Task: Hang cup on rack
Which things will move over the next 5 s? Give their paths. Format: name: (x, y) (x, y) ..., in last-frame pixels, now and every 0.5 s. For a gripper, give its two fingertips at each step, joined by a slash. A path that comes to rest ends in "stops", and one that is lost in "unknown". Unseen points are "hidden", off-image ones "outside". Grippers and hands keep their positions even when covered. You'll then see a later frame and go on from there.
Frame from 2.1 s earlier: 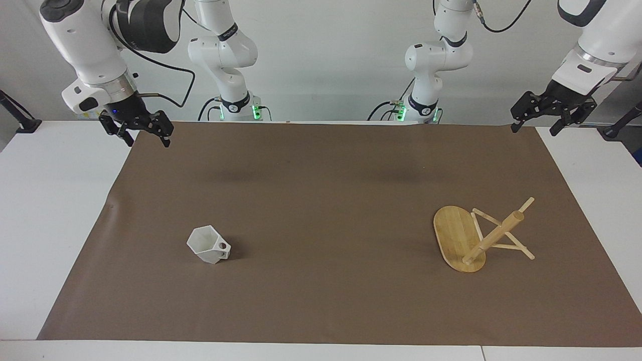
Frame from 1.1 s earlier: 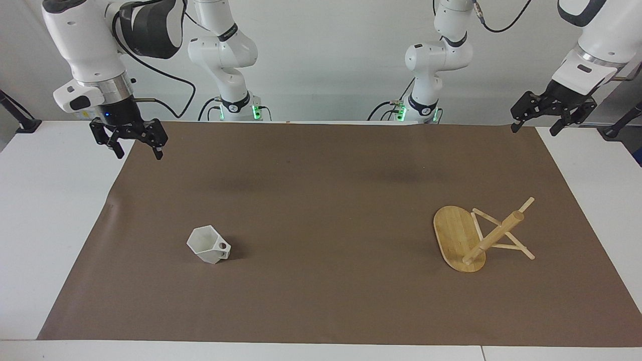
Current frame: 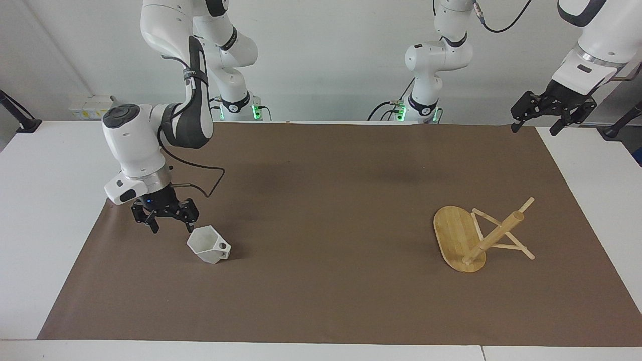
white faceted cup: (209, 245) (209, 245) (209, 245) (208, 242) (206, 240) (203, 241) (196, 227) (179, 195) (170, 168) (199, 158) (263, 151)
robot's right gripper: (158, 231)/(190, 231) (165, 236)/(197, 236) (167, 238)/(198, 237) (175, 239)/(195, 239) (185, 240)/(188, 240) (186, 240)/(187, 240) (179, 227)/(181, 227) (162, 194)/(164, 194) (136, 157)/(138, 157) (181, 157)/(182, 157) (242, 154)/(243, 153)

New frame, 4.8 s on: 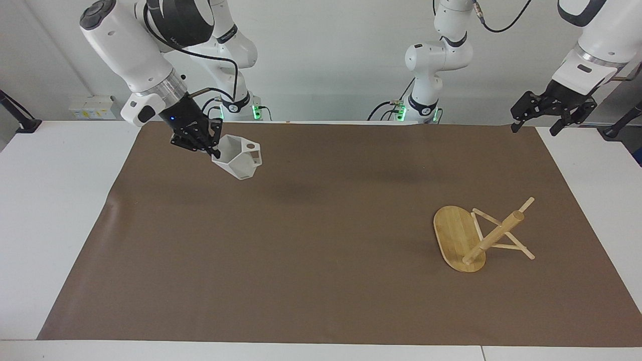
white faceted cup: (237, 156) (302, 142) (355, 135) (383, 136) (393, 141) (402, 143) (408, 142) (415, 139) (420, 139) stops
robot's left gripper: (516, 130)/(553, 132) (516, 129)/(552, 132) (509, 131)/(544, 132) (501, 135)/(536, 135) (495, 137)/(532, 145) (485, 140)/(517, 161) (470, 139)/(490, 166) (452, 144)/(467, 171) (430, 143)/(443, 170) (423, 140)/(435, 168) (424, 136)/(436, 164)
robot's right gripper: (219, 156)/(220, 156) (281, 145)/(282, 145) (333, 139)/(334, 138) (364, 143)/(365, 142) (379, 149)/(380, 148) (380, 149)/(381, 149) (387, 147)/(388, 146) (393, 145)/(394, 144) (399, 146)/(400, 145) stops

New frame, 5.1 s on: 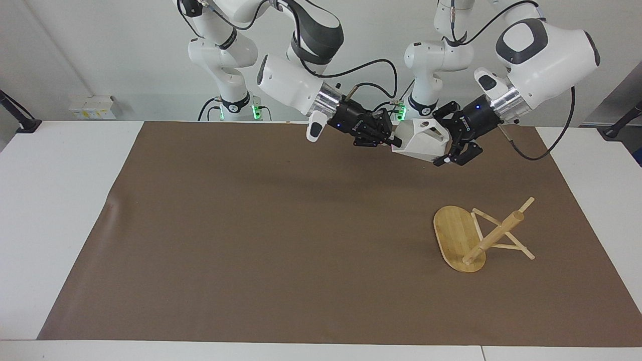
white faceted cup: (420, 139) (420, 139) (420, 138) (420, 138) (419, 138) (429, 152) (426, 173) (424, 185) (427, 191) (429, 197) (434, 206)
robot's left gripper: (425, 136)/(437, 163) (427, 133)/(440, 160) (425, 135)/(436, 160) (424, 137)/(435, 159) (422, 137)/(433, 158) (433, 147)/(448, 169) (427, 168)/(446, 186) (425, 176)/(446, 192) (426, 180)/(449, 193) (427, 184)/(451, 197) (431, 196)/(456, 208)
robot's right gripper: (400, 145)/(401, 144) (400, 145)/(401, 144) (400, 145)/(401, 144) (400, 145)/(401, 144) (392, 151)/(406, 139) (380, 157)/(401, 139) (353, 179)/(376, 160) (276, 202)/(303, 184) (197, 198)/(229, 186) (148, 172)/(183, 166) (130, 148)/(165, 148)

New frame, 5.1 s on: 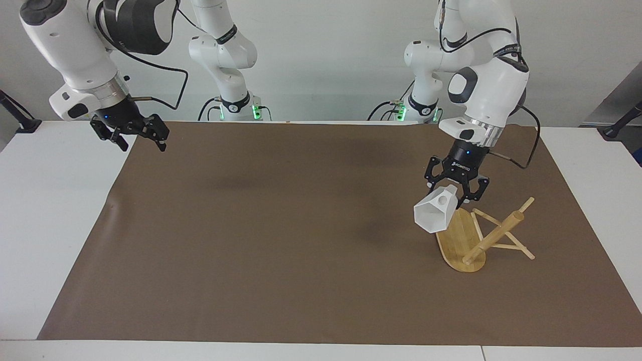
white faceted cup: (435, 209) (447, 214) (459, 218) (469, 222) (472, 226) (480, 230) (479, 235) stops
robot's left gripper: (431, 197)/(456, 209) (440, 203)/(465, 213) (442, 206)/(468, 213) (451, 209)/(475, 214) (452, 215)/(475, 218) (460, 219)/(482, 222) (458, 217)/(487, 220) (471, 200)/(504, 204) (481, 159)/(518, 163) (487, 139)/(525, 145) (484, 136)/(521, 142)

